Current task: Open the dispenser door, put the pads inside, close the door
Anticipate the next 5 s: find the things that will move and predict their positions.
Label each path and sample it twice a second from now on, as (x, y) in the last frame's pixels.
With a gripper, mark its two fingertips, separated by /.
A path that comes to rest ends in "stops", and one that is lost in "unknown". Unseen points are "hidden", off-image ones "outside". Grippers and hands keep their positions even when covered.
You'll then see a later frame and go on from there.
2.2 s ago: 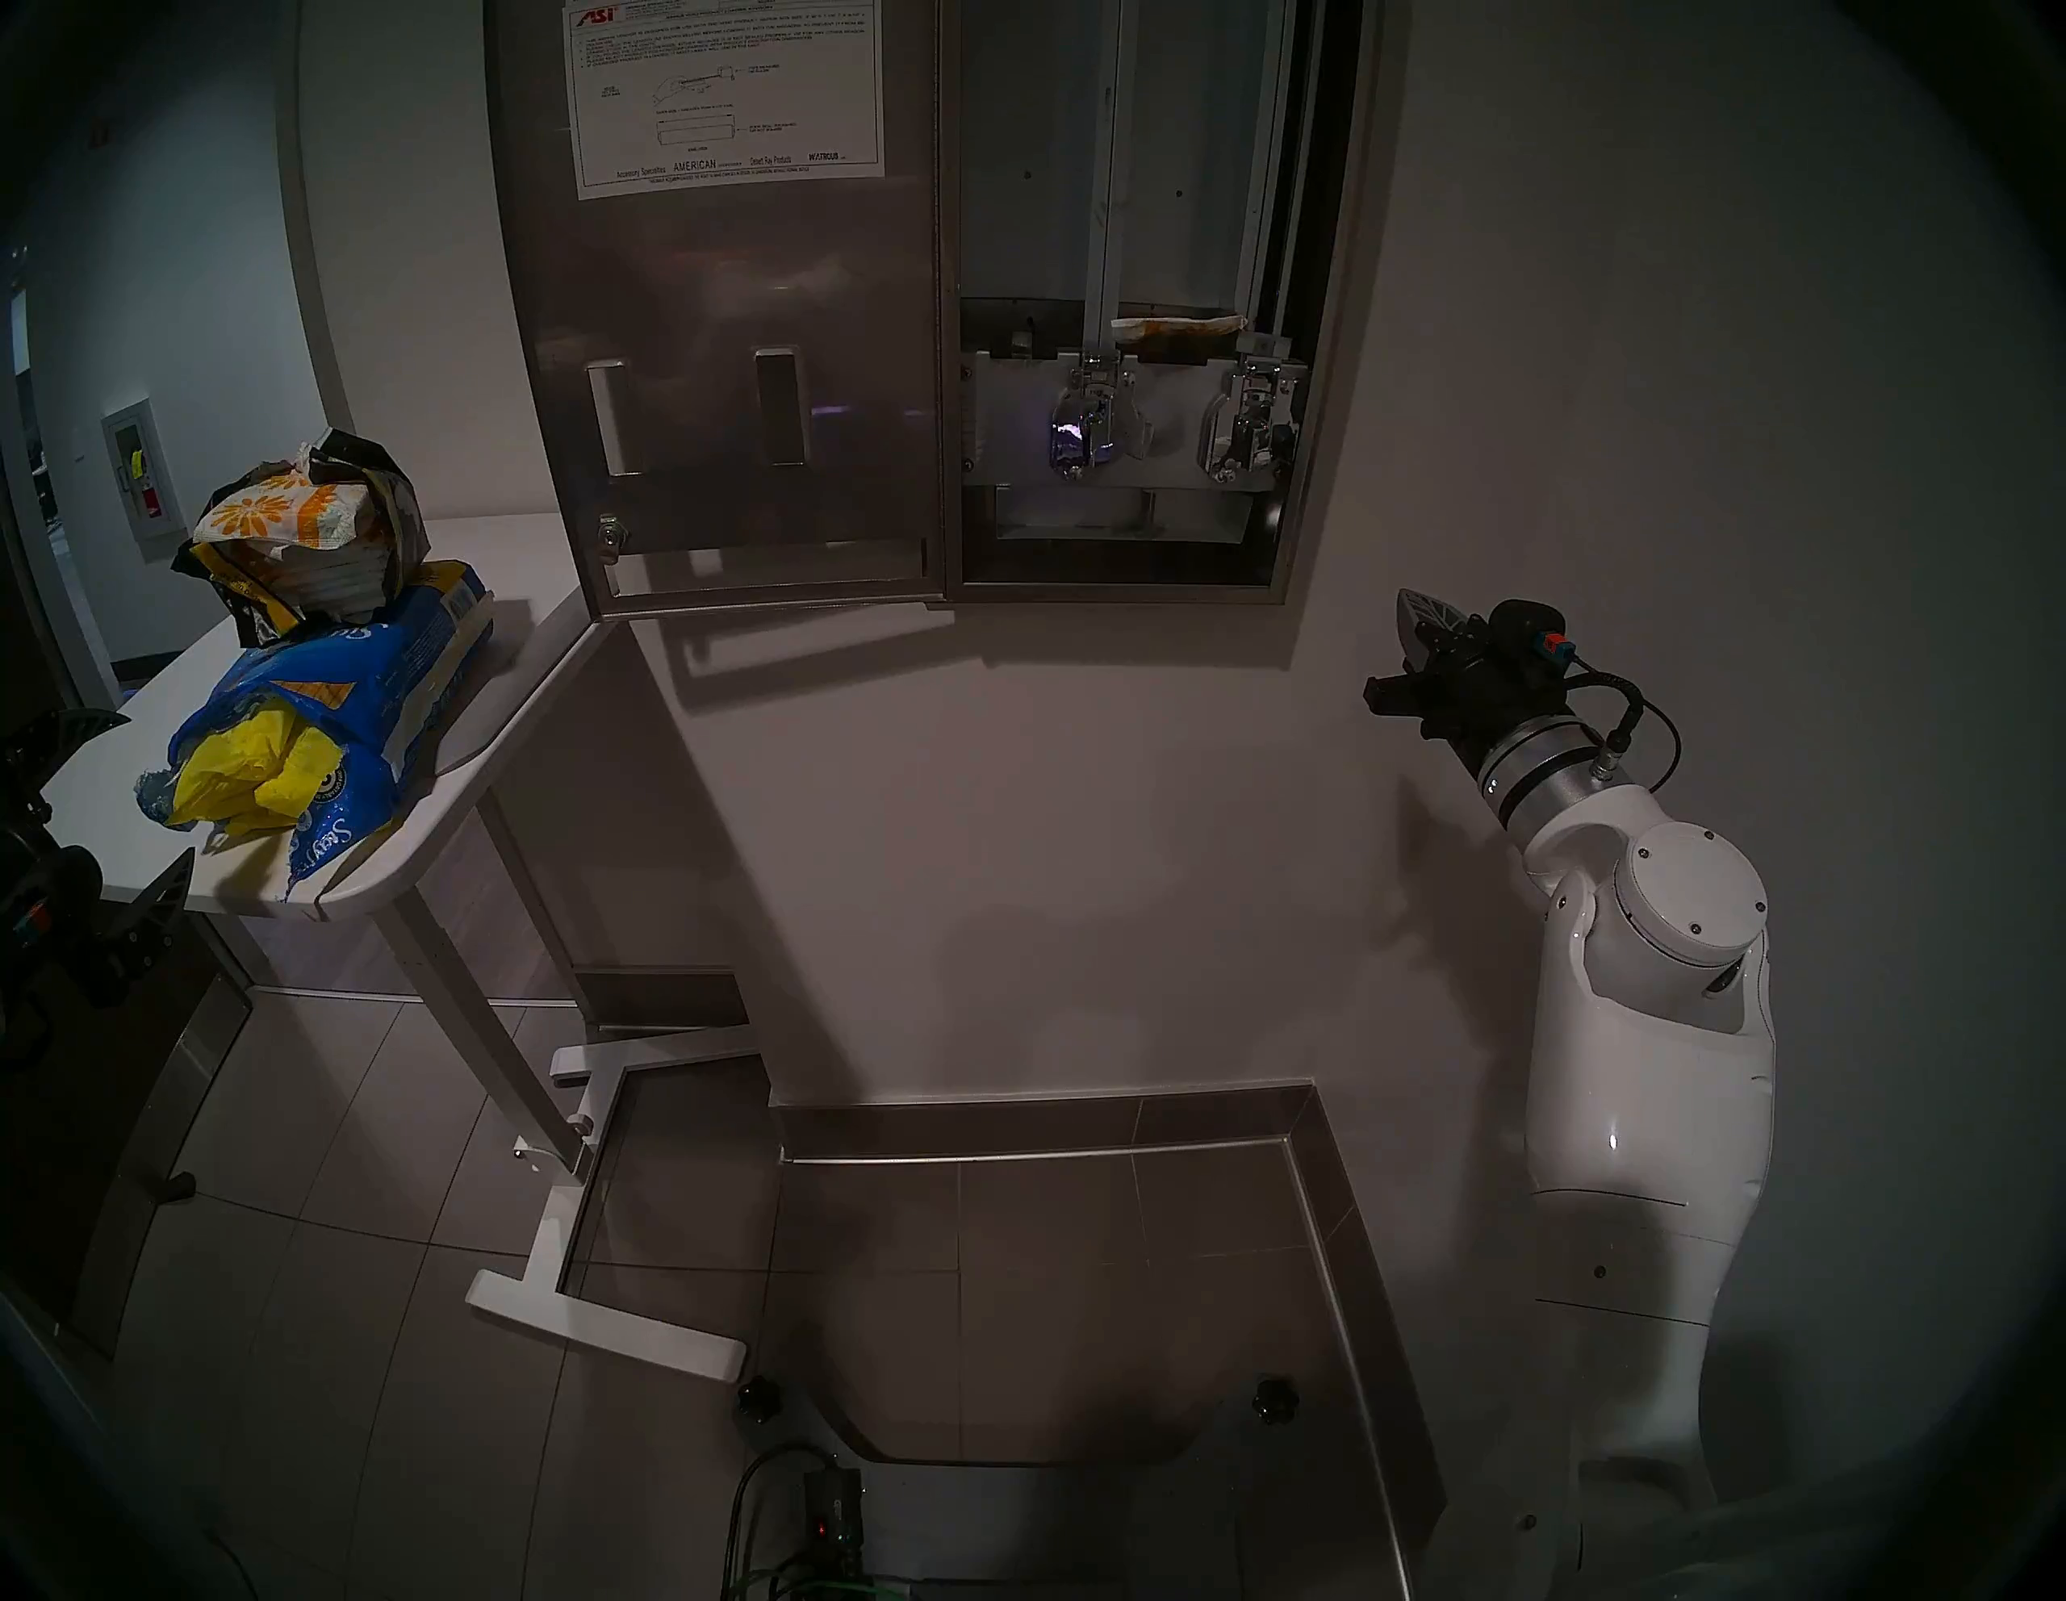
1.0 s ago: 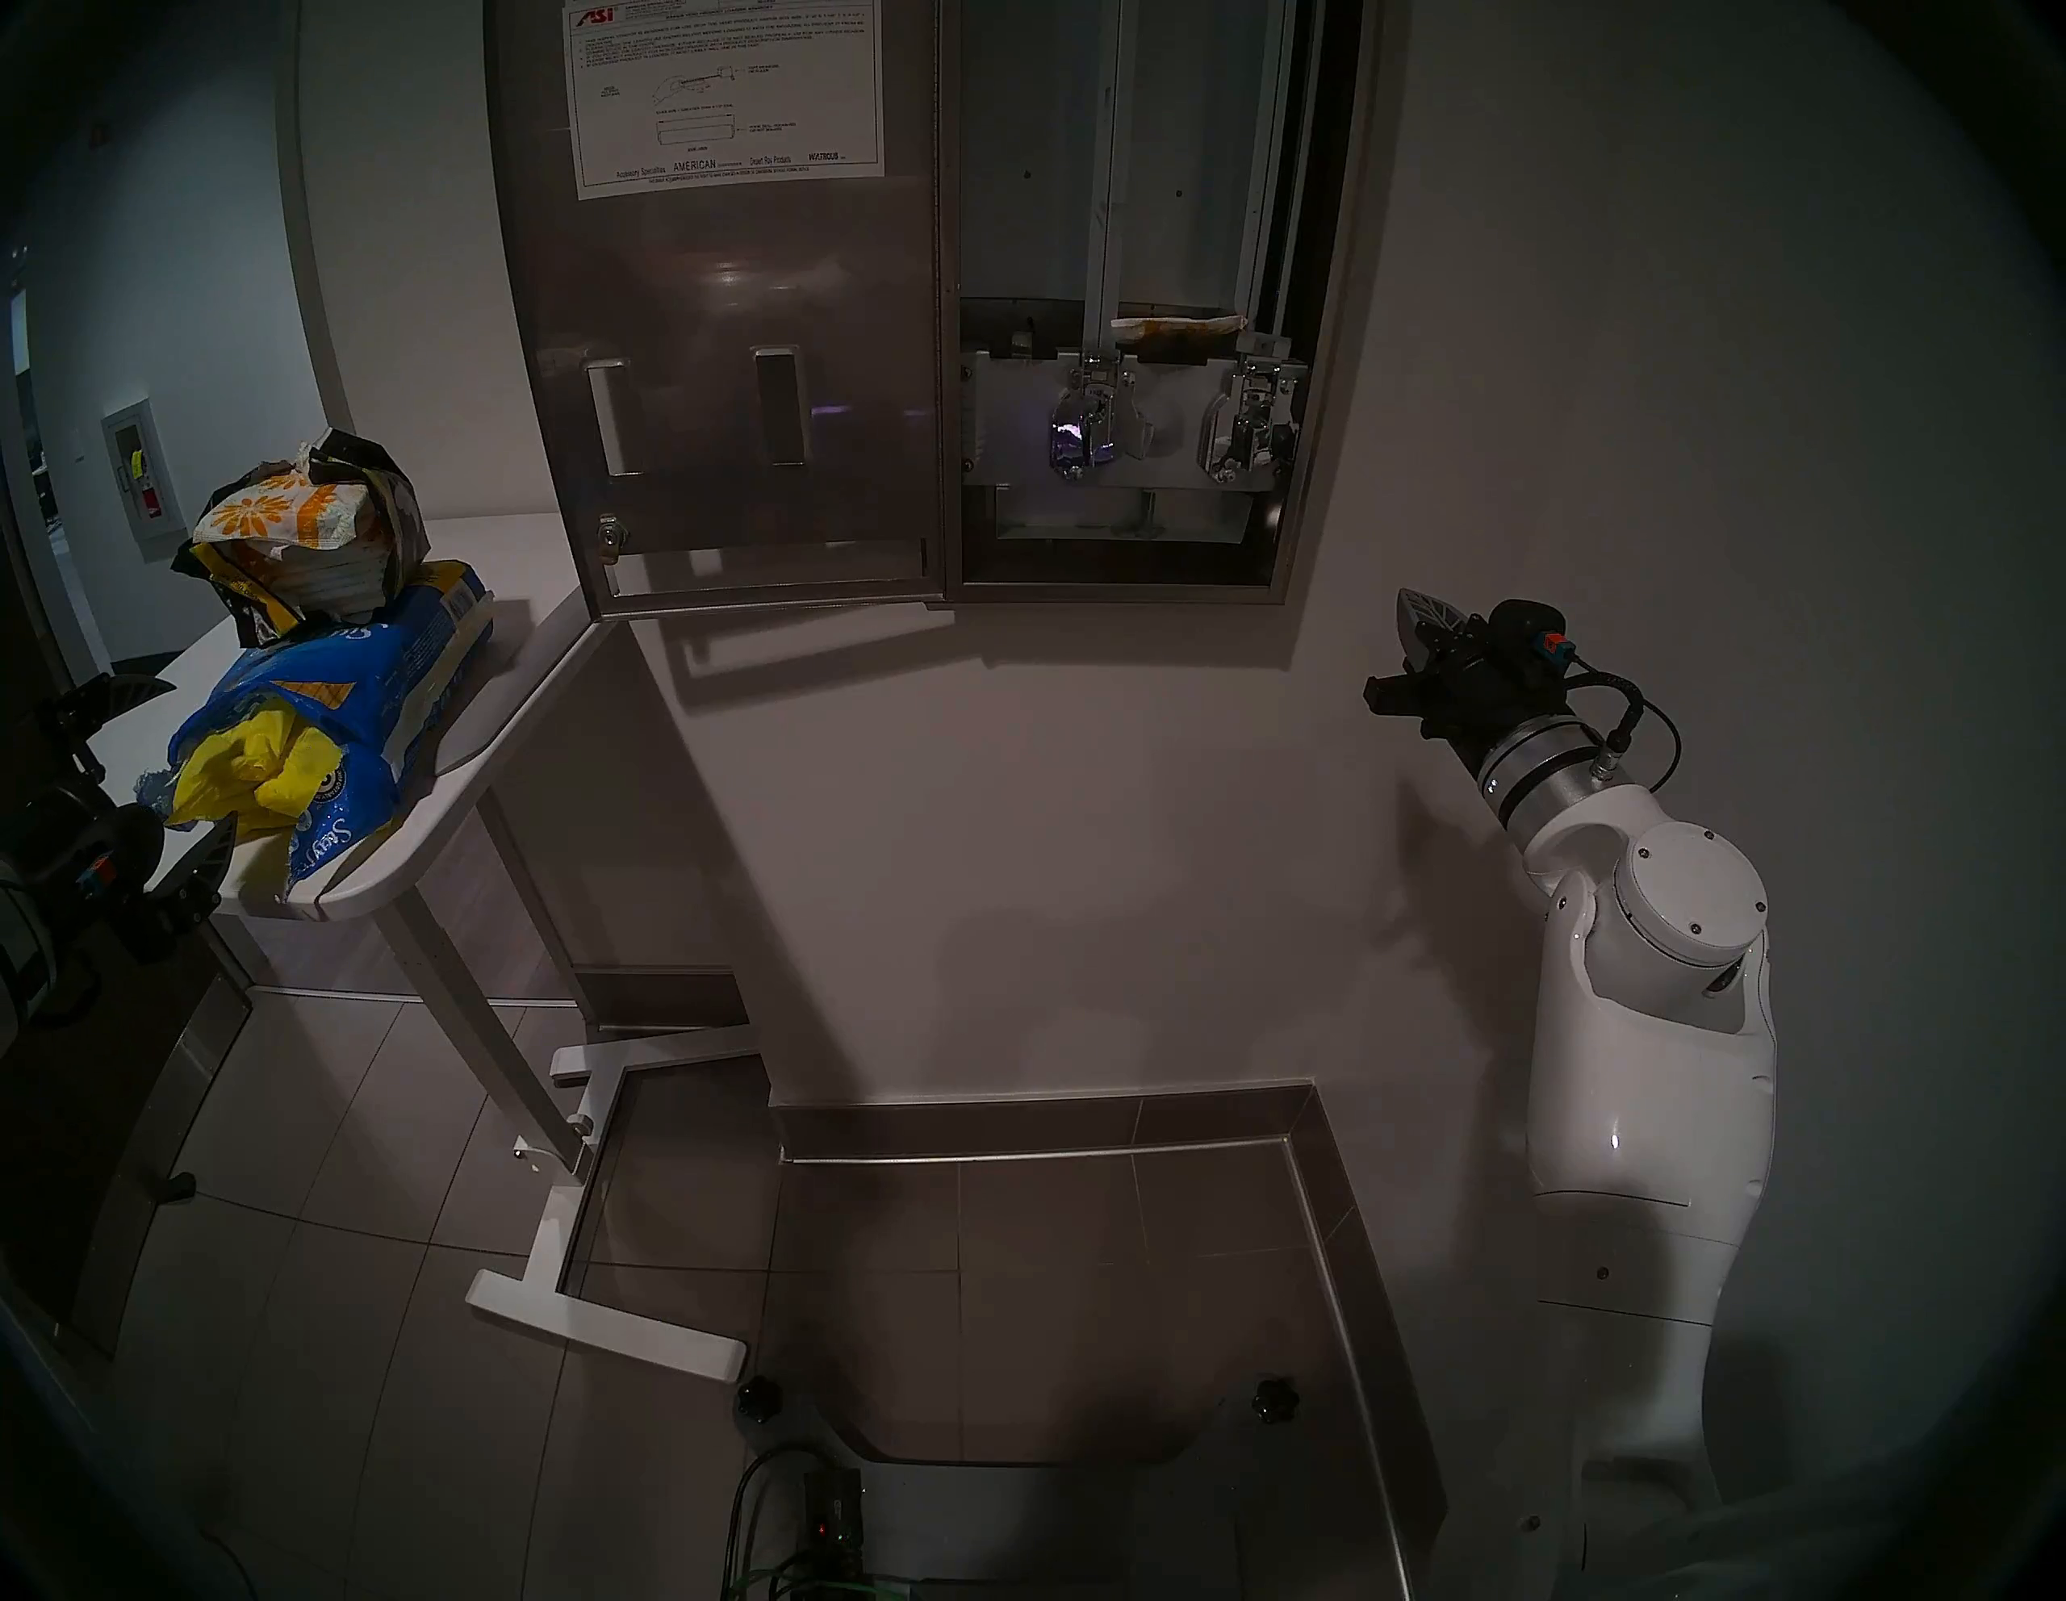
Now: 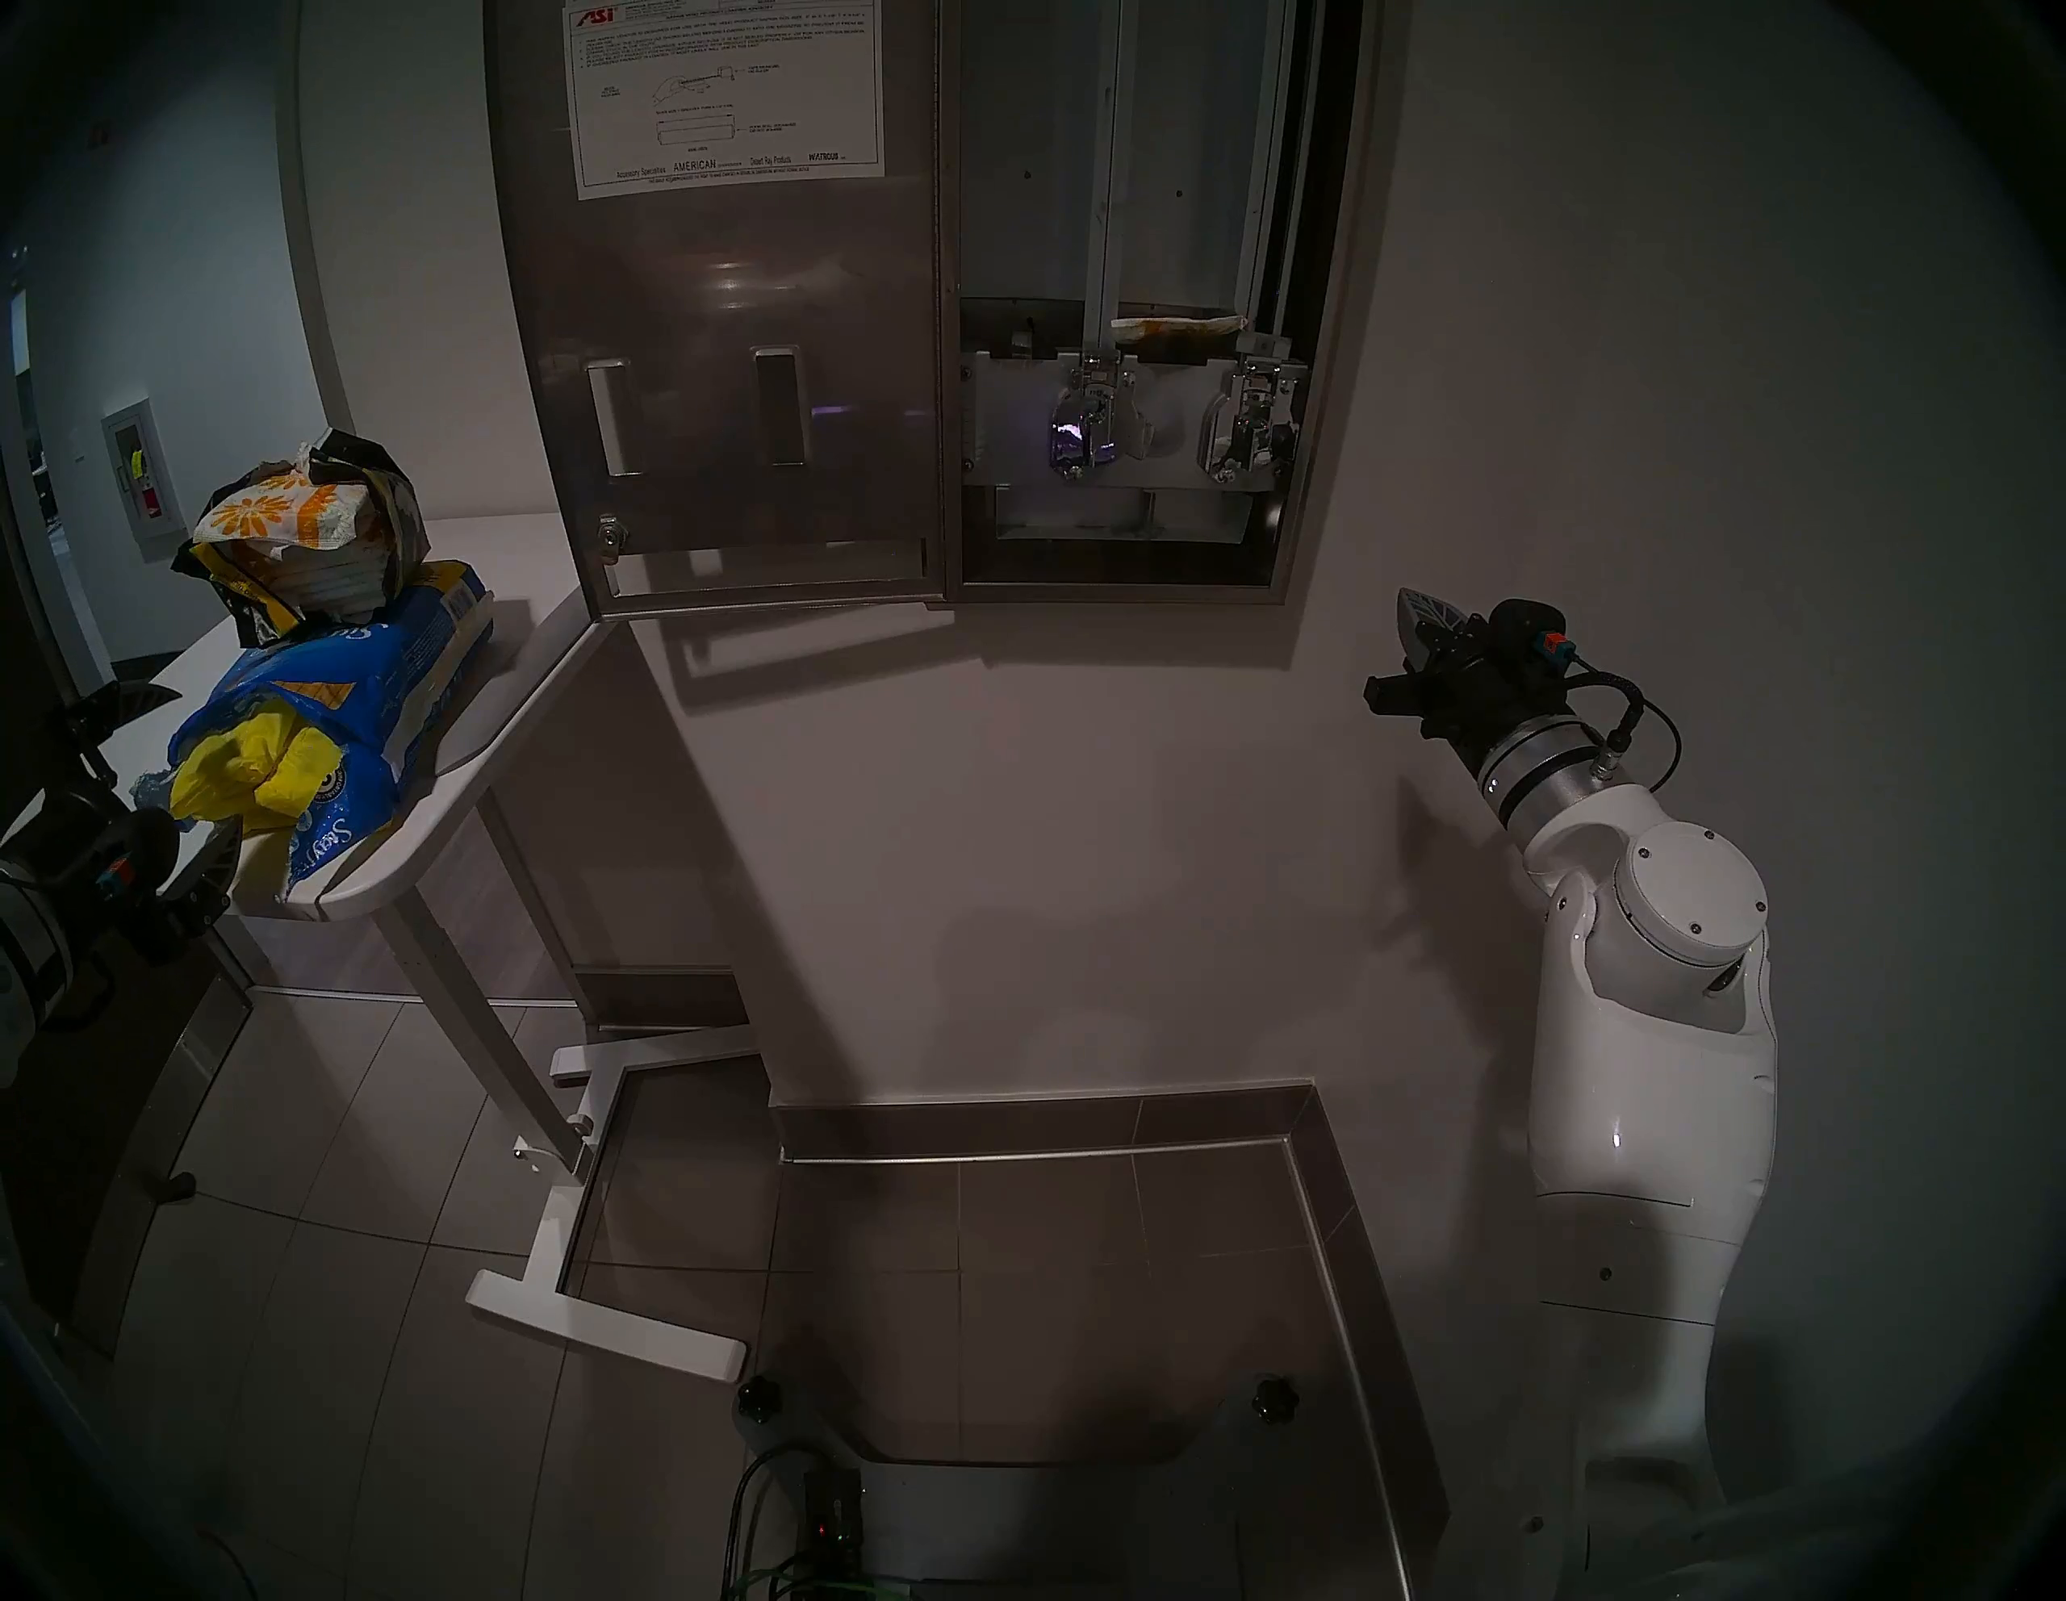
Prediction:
robot's left gripper: (136, 719)/(190, 841) (151, 731)/(209, 851) (153, 714)/(213, 830) (140, 698)/(197, 811) (137, 704)/(194, 815) (144, 709)/(202, 818) (152, 710)/(216, 818) (175, 756)/(198, 794) (177, 795)/(179, 799) (164, 818)/(177, 838) (171, 817)/(180, 833)

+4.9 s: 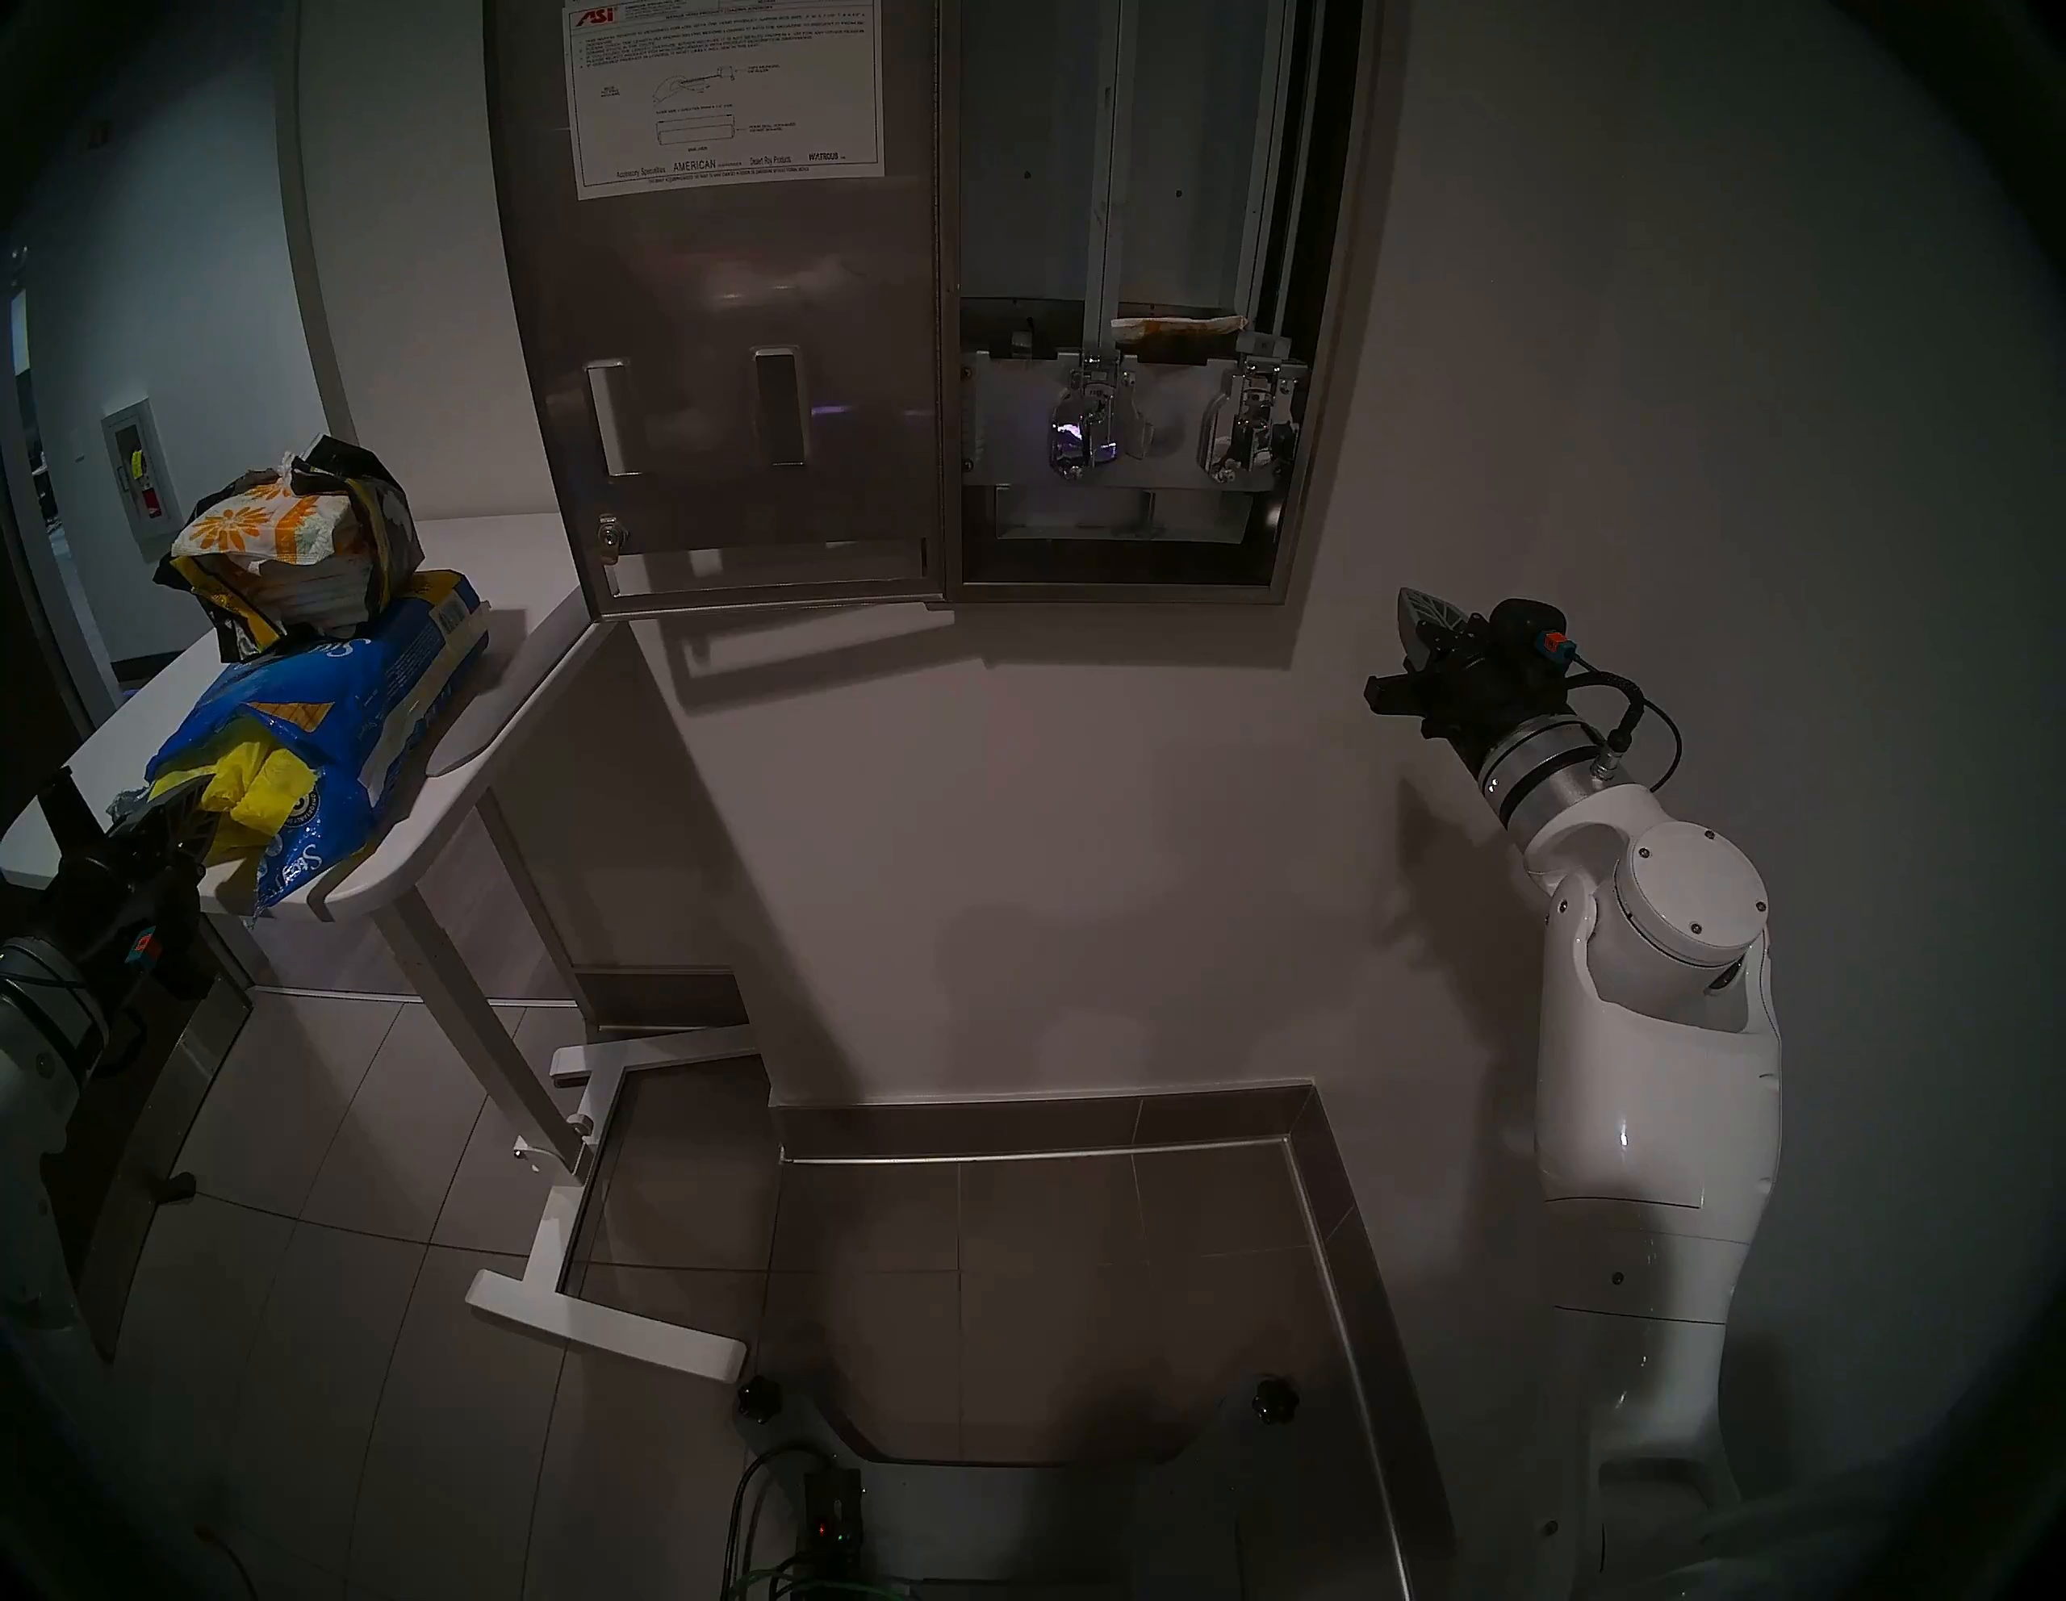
yellow wrapped pad: (229, 778) (224, 785) (220, 792) (225, 792) (237, 780) (244, 771) (261, 747) (333, 676) (484, 615) (635, 554) (788, 570)
robot's left gripper: (160, 802)/(189, 849) (169, 822)/(171, 826) (154, 878)/(157, 882) (152, 877)/(155, 882) (164, 867)/(168, 871) (166, 866)/(170, 870) (168, 860)/(172, 864) (226, 772)/(231, 778) (322, 683)/(327, 689) (467, 630)/(472, 637) (643, 632)/(646, 639)

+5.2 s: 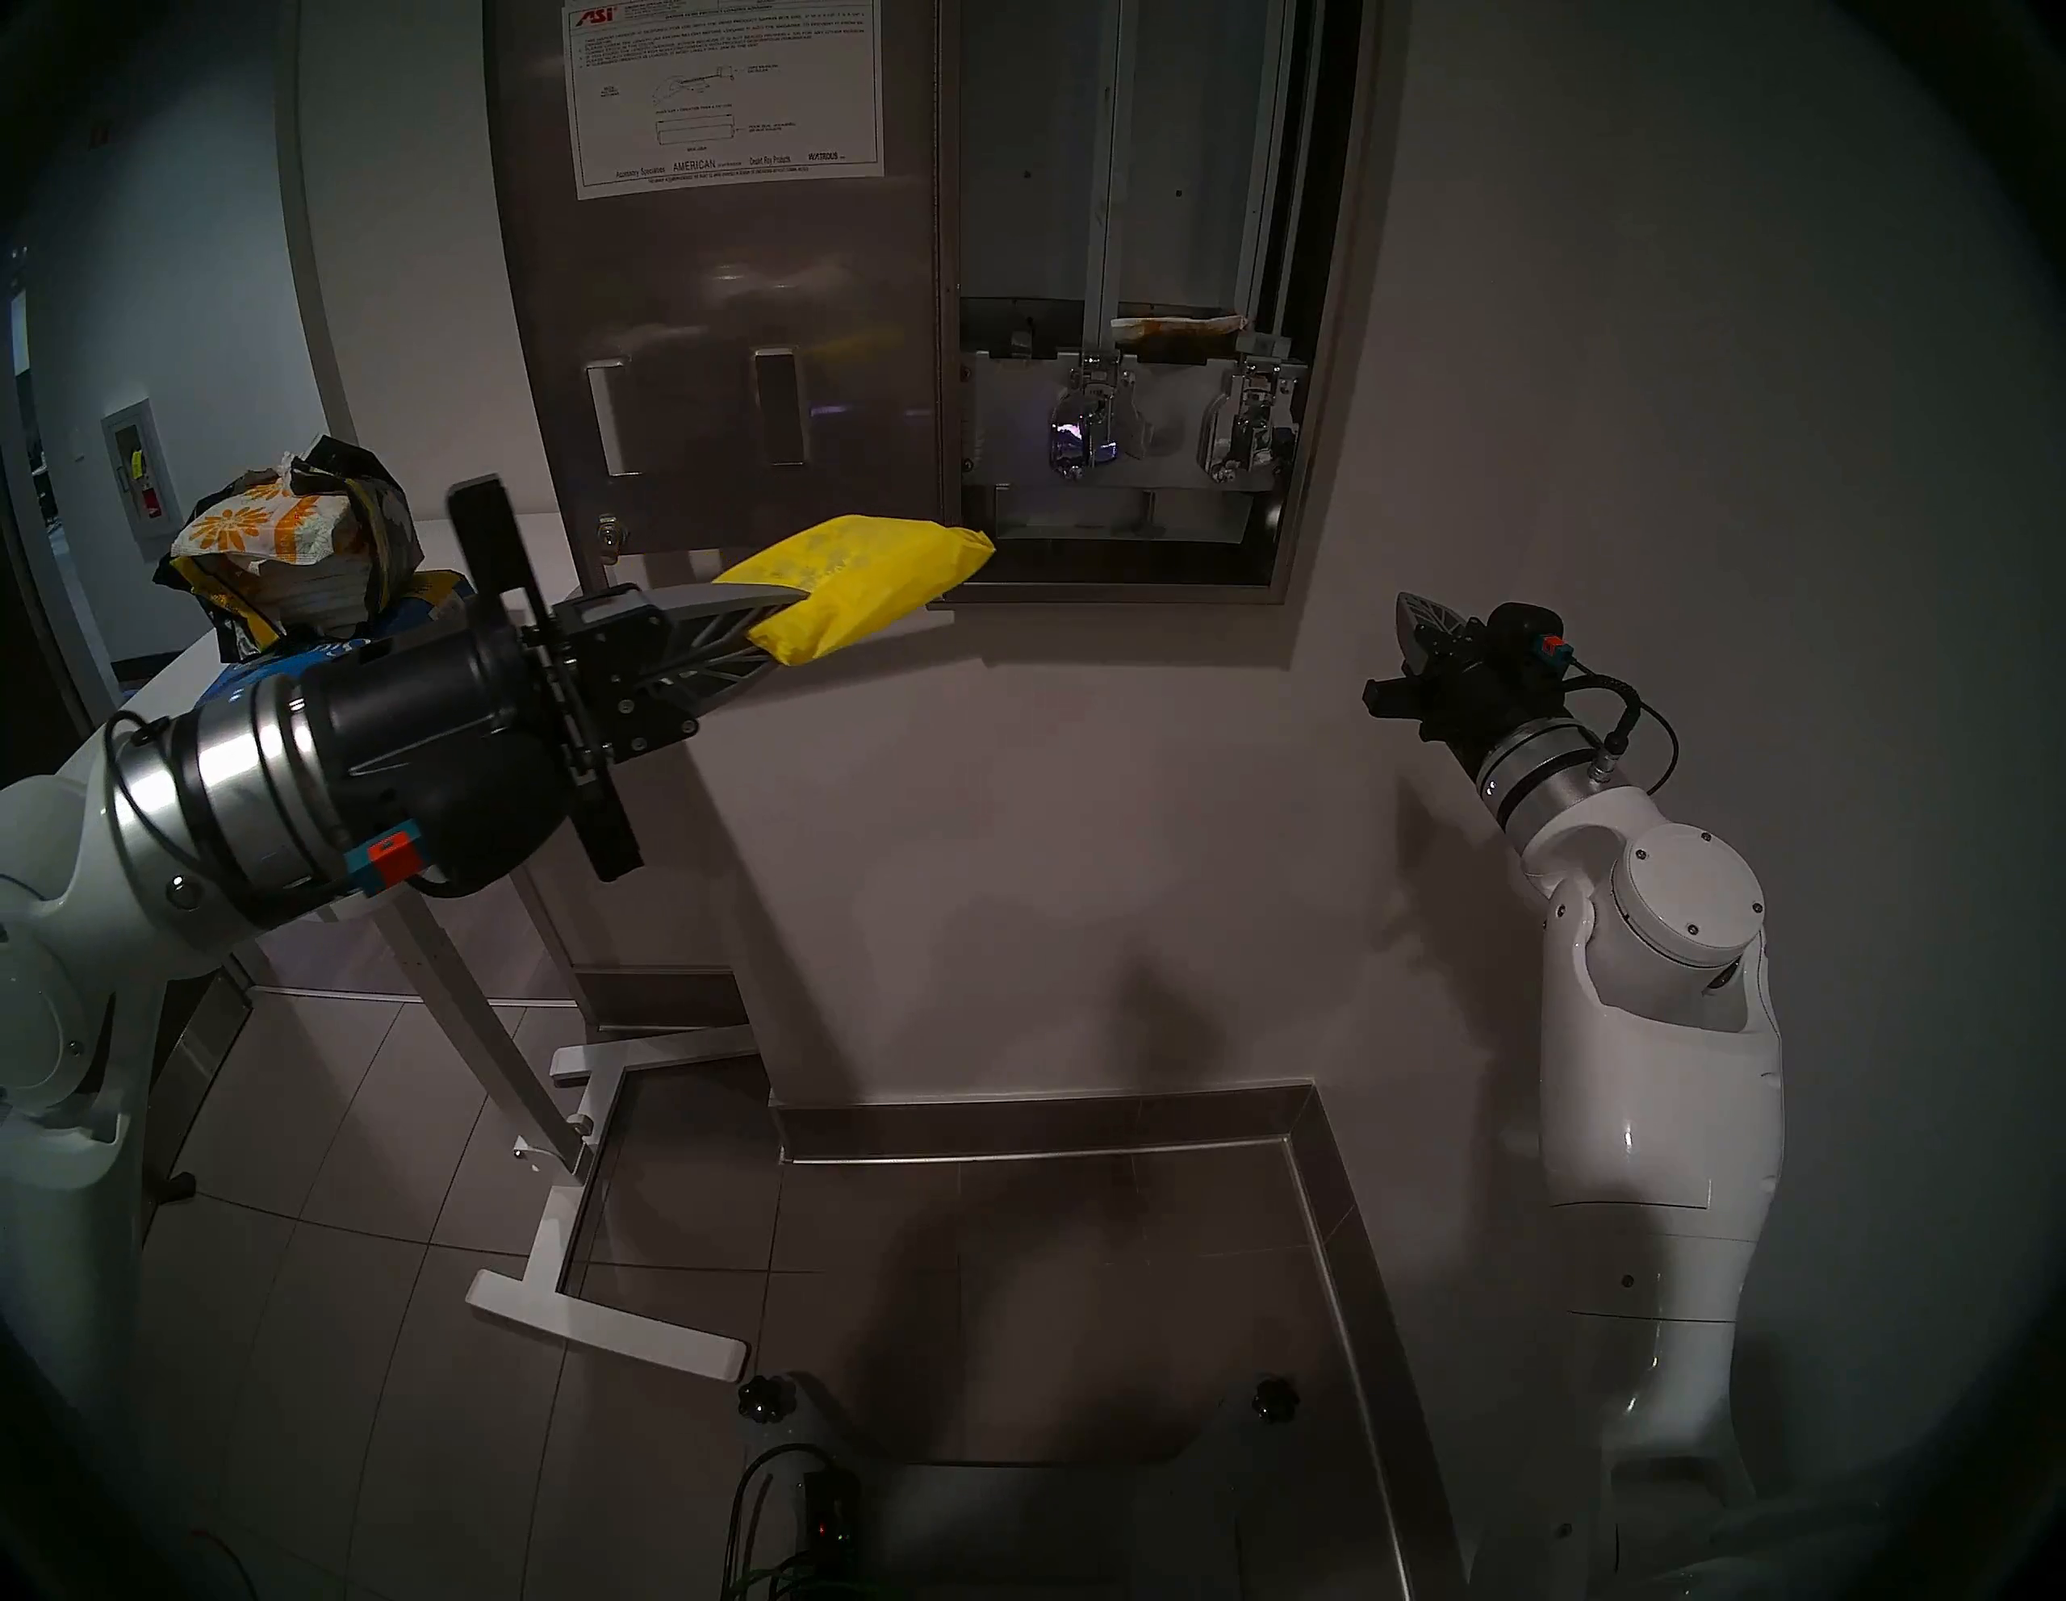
yellow wrapped pad: (849, 584) (928, 585) (963, 566) (971, 522) (982, 486) (986, 448) (1007, 427) (1028, 399) (1041, 359) (1054, 318) (1061, 295)
robot's left gripper: (709, 639)/(711, 646) (815, 630)/(816, 636) (863, 603)/(864, 609) (882, 564)/(883, 570) (909, 527)/(910, 533) (921, 477)/(923, 483) (940, 461)/(941, 467) (978, 446)/(979, 451) (989, 406)/(991, 411) (1015, 348)/(1016, 353) (1031, 316)/(1032, 320)

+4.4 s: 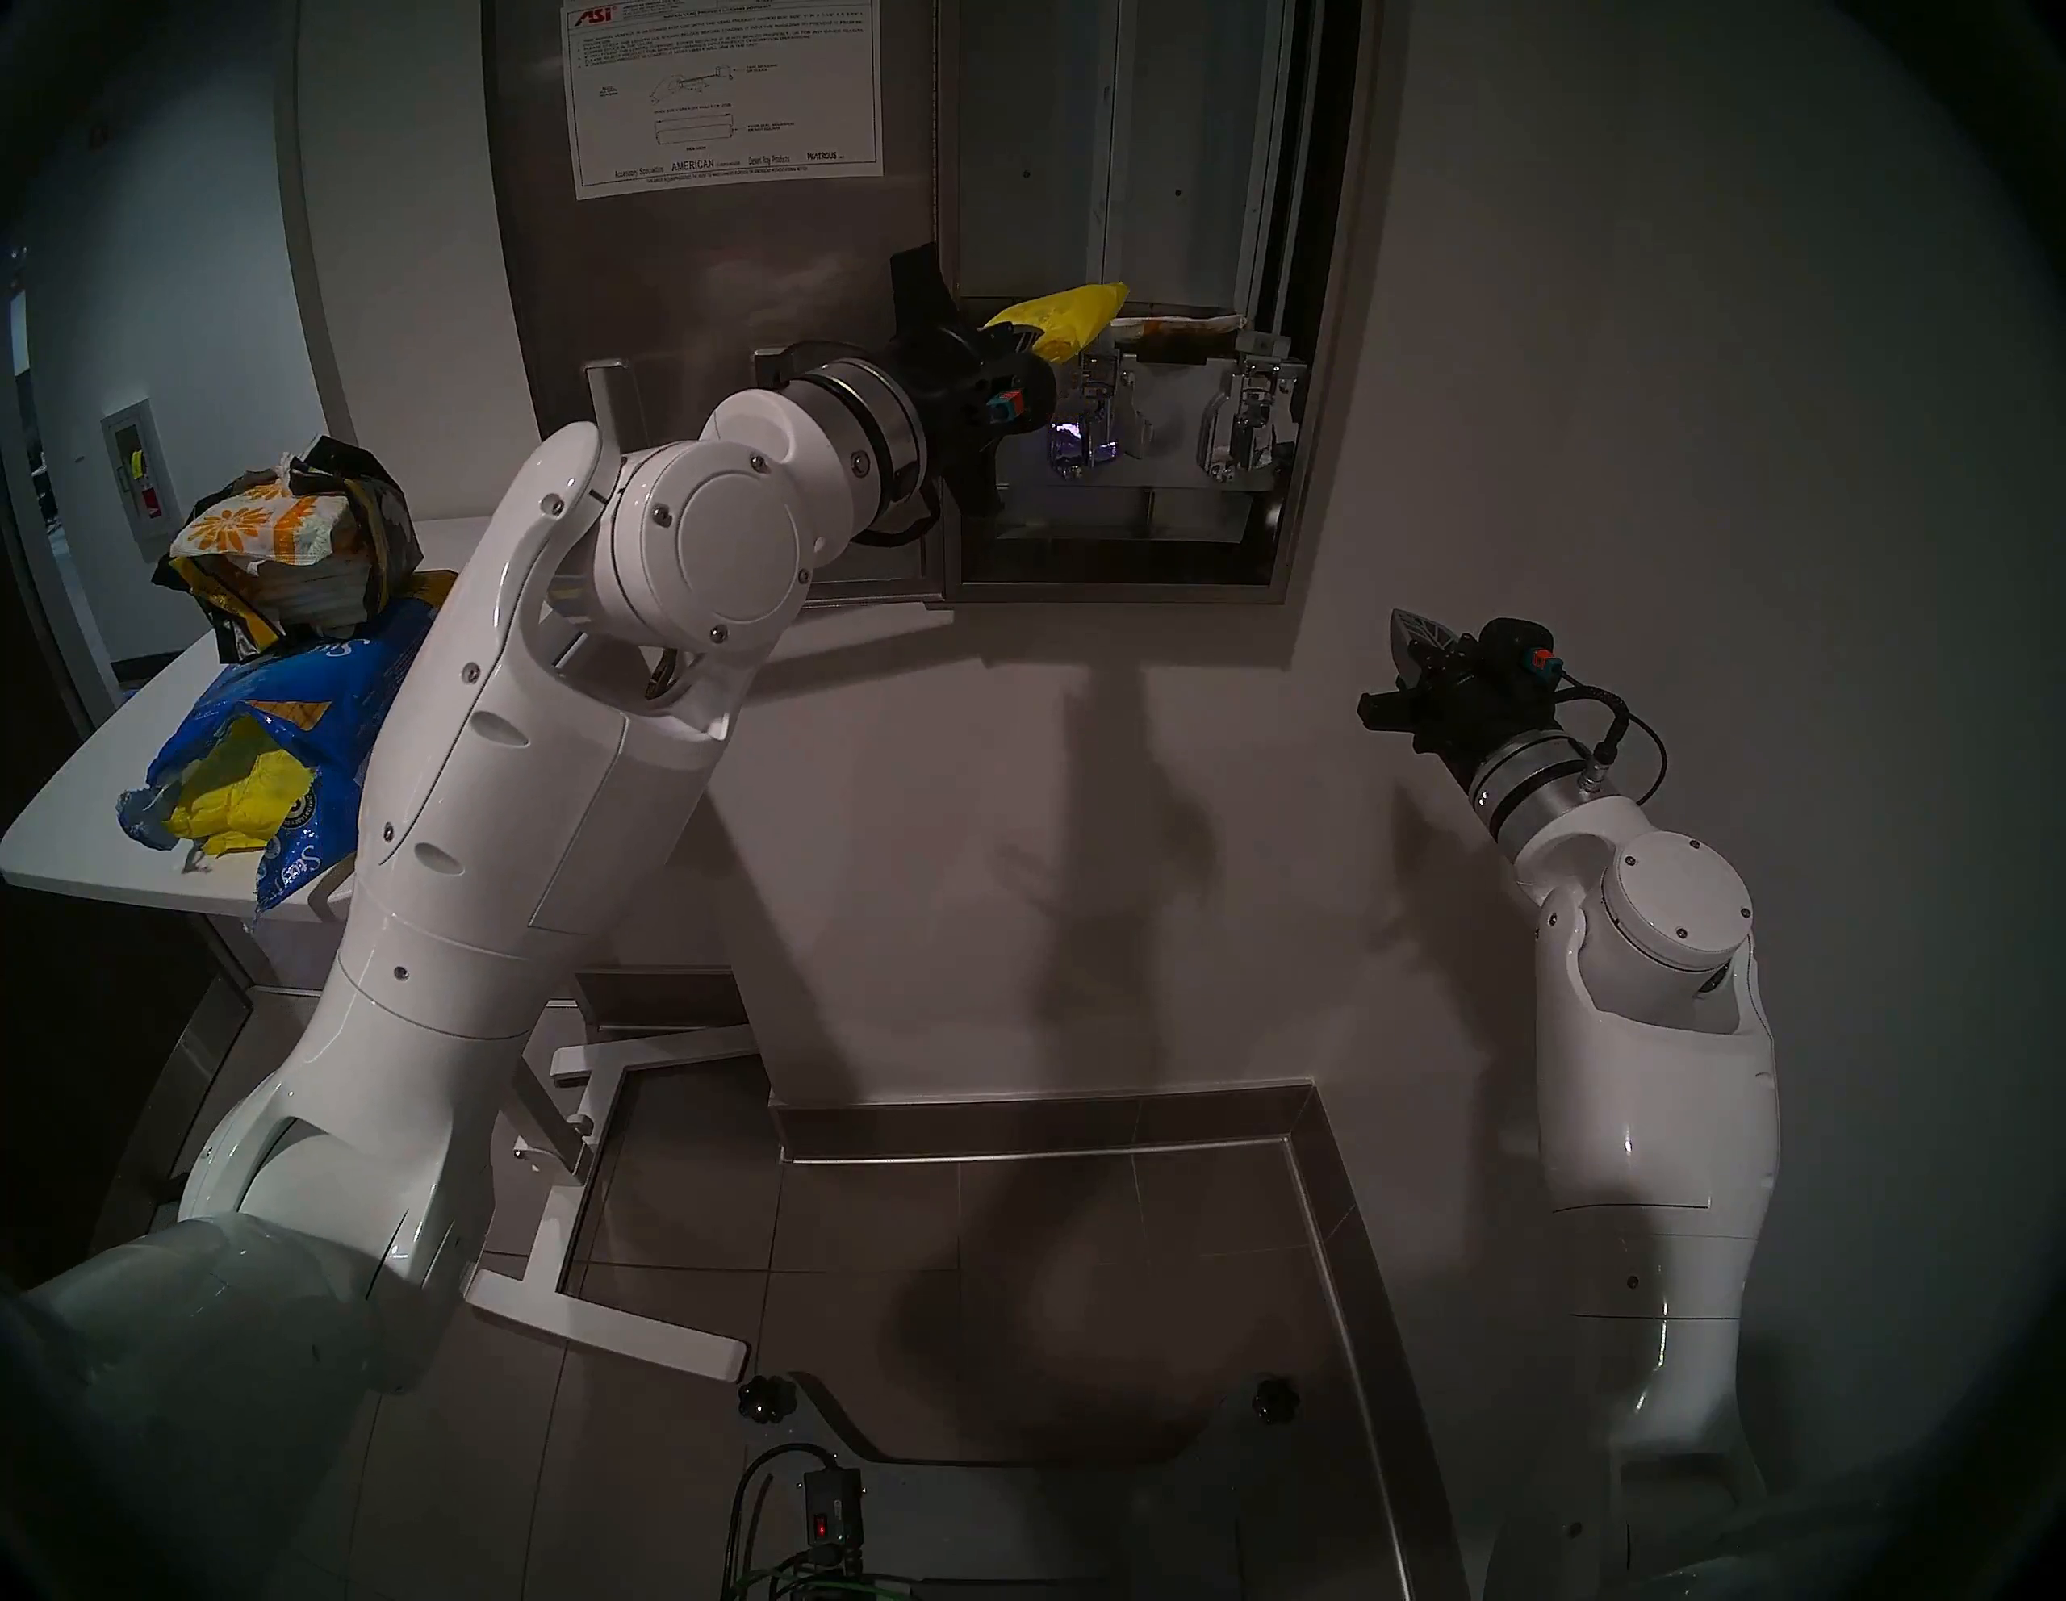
robot's left gripper: (1010, 356)/(1011, 361) (1031, 324)/(1032, 328) (1015, 306)/(1015, 311) (1005, 301)/(1005, 305) (1054, 287)/(1054, 291) (1058, 276)/(1057, 281) (1070, 266)/(1069, 270) stops

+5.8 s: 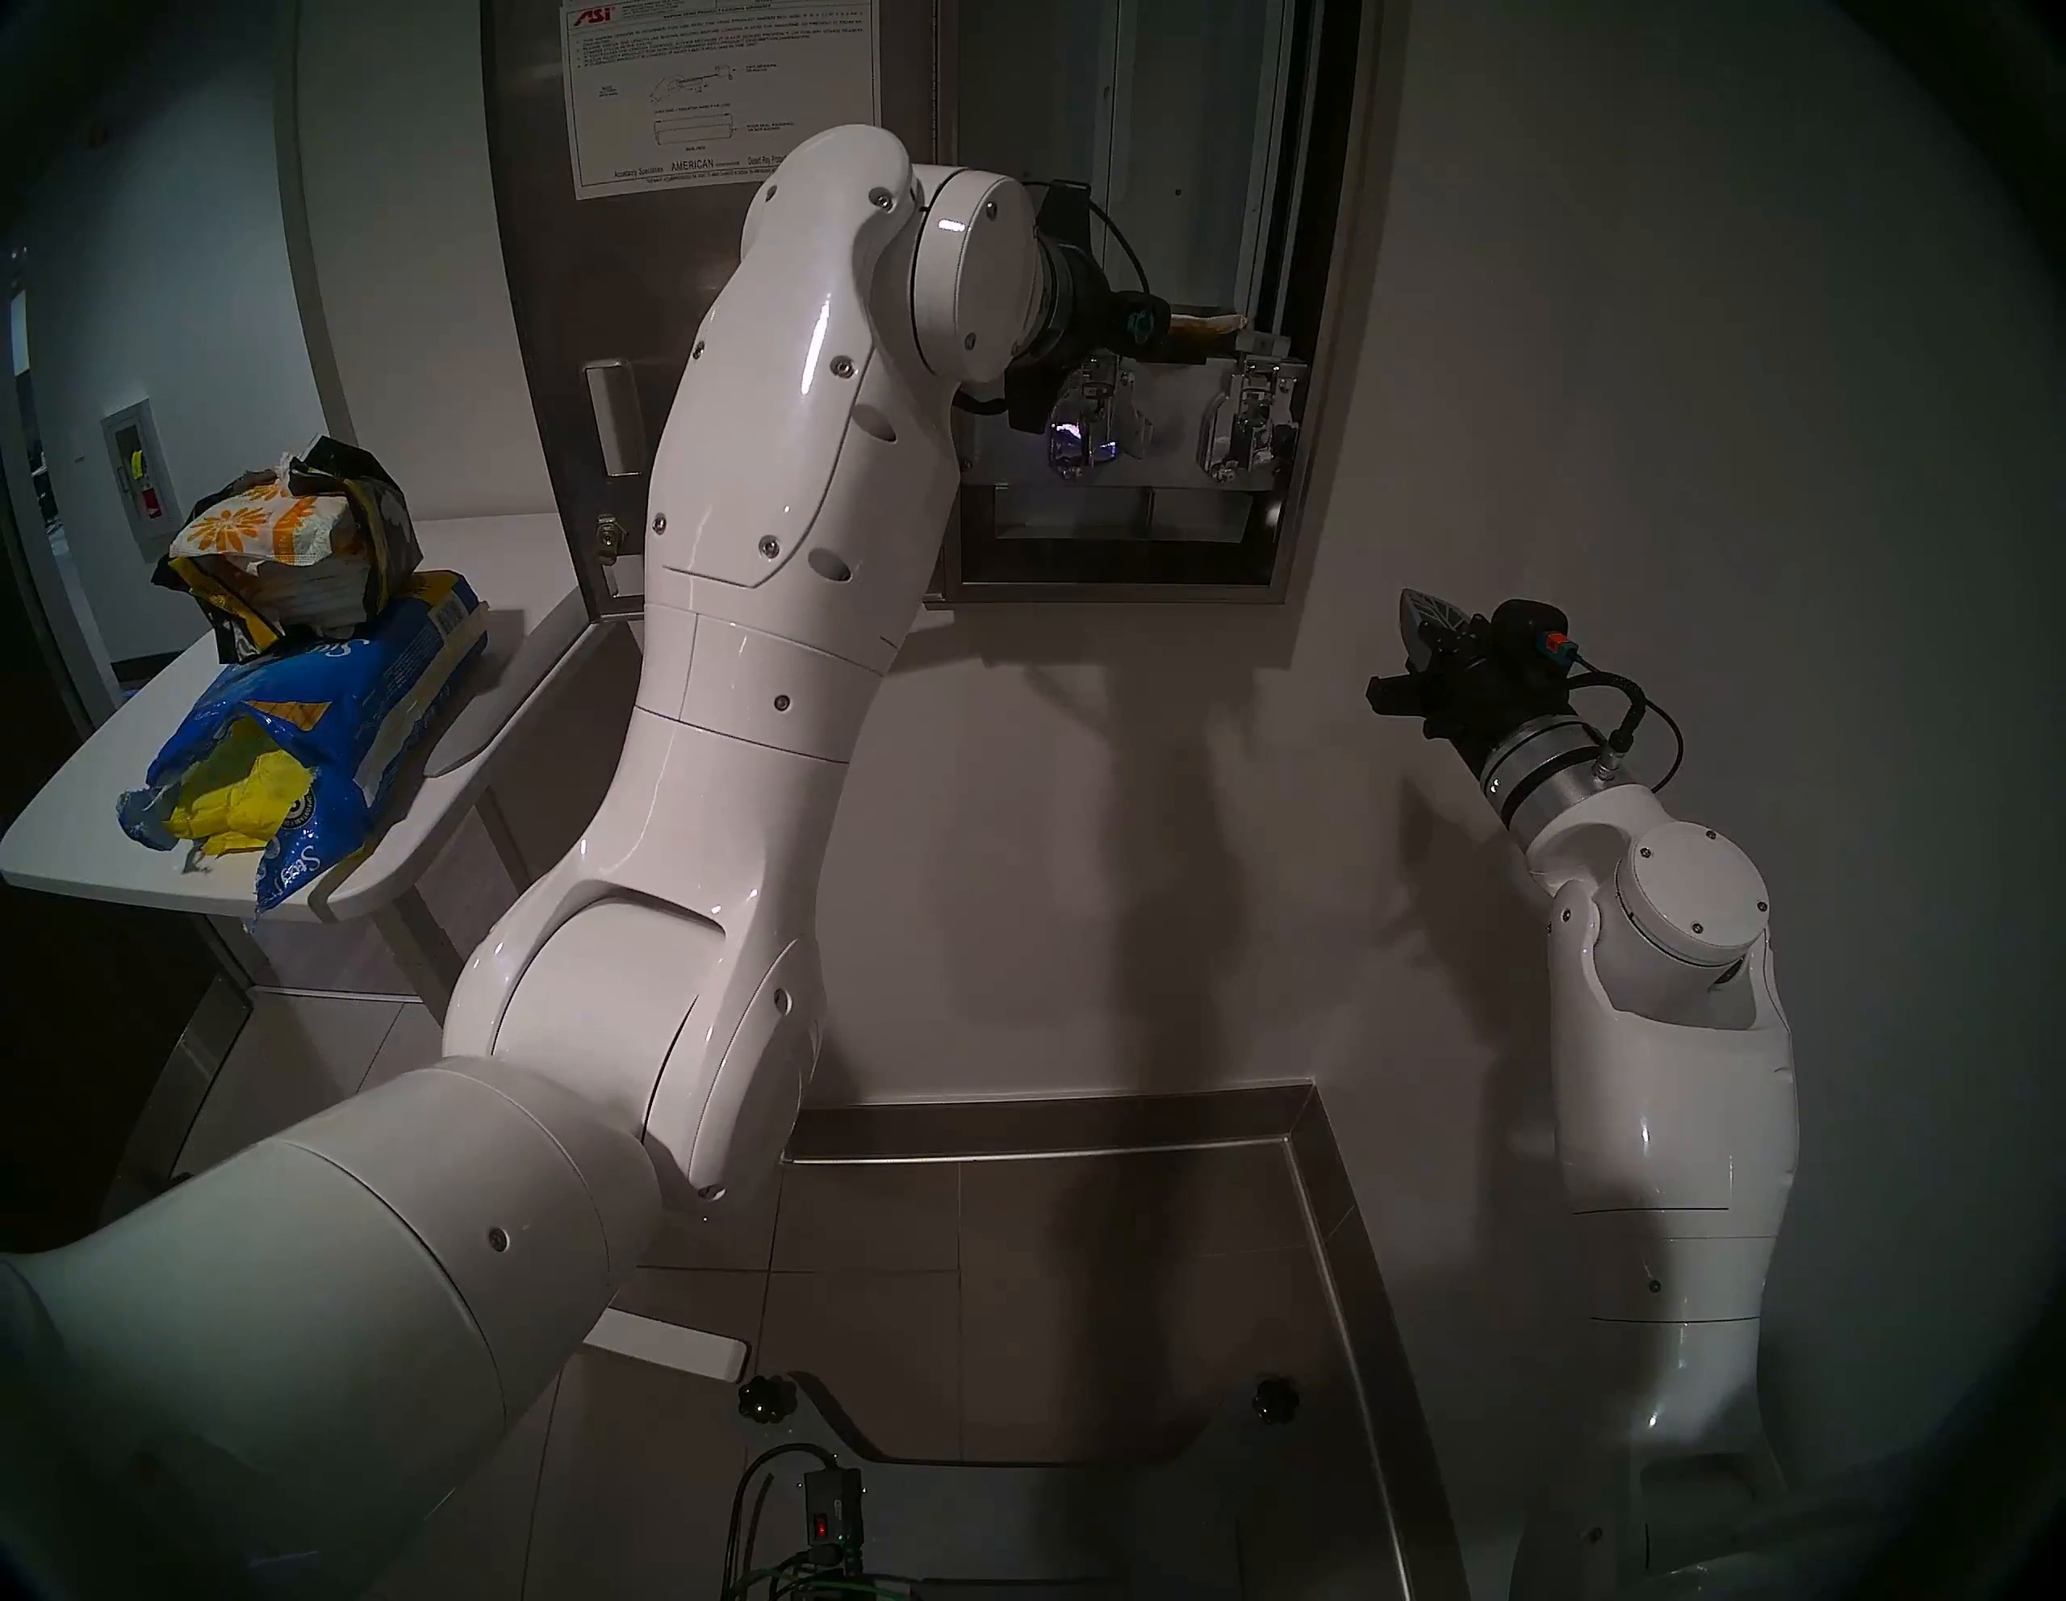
robot's left gripper: (1088, 303)/(1087, 308) (1073, 316)/(1071, 320) (1064, 320)/(1063, 325) (1067, 318)/(1066, 323) (1074, 305)/(1073, 309) (1083, 259)/(1073, 315) (1095, 228)/(1075, 339) (1129, 230)/(1108, 357) (1146, 195)/(1130, 333) (1139, 99)/(1120, 254) (1080, 146)/(1054, 302)

